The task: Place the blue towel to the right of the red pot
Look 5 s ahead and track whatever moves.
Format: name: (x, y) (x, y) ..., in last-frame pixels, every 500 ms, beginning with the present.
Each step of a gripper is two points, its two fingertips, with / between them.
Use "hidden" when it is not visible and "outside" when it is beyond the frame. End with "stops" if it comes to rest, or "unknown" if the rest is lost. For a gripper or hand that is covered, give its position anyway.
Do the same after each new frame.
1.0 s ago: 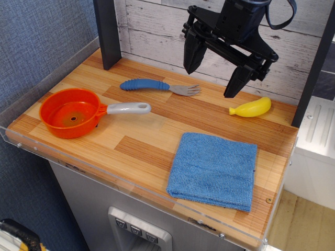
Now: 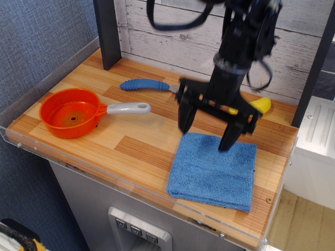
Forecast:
blue folded towel: (214, 171) (214, 171) (214, 172) (215, 172) (204, 165) (181, 149) (161, 141) (145, 139) (130, 151) (124, 154) (122, 154)
black robot gripper: (184, 132)/(222, 151) (189, 151)/(214, 162) (195, 170)/(205, 174) (201, 179)/(206, 180) (188, 171)/(193, 172) (165, 153)/(169, 155) (146, 144)/(150, 146) (129, 142)/(133, 145) (113, 153)/(117, 156) (105, 158)/(109, 160) (96, 158)/(105, 163)

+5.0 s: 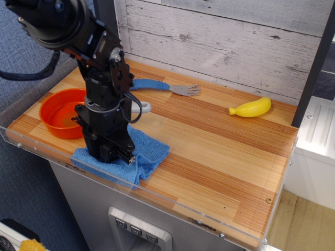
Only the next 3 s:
blue folded towel: (122, 154) (133, 158) (133, 155) stops
black robot gripper: (96, 158)/(105, 163) (86, 144)/(114, 161) (75, 131)/(109, 149) (71, 115)/(109, 132) (98, 104)/(138, 122) (158, 100)/(202, 121) (195, 97)/(240, 120)

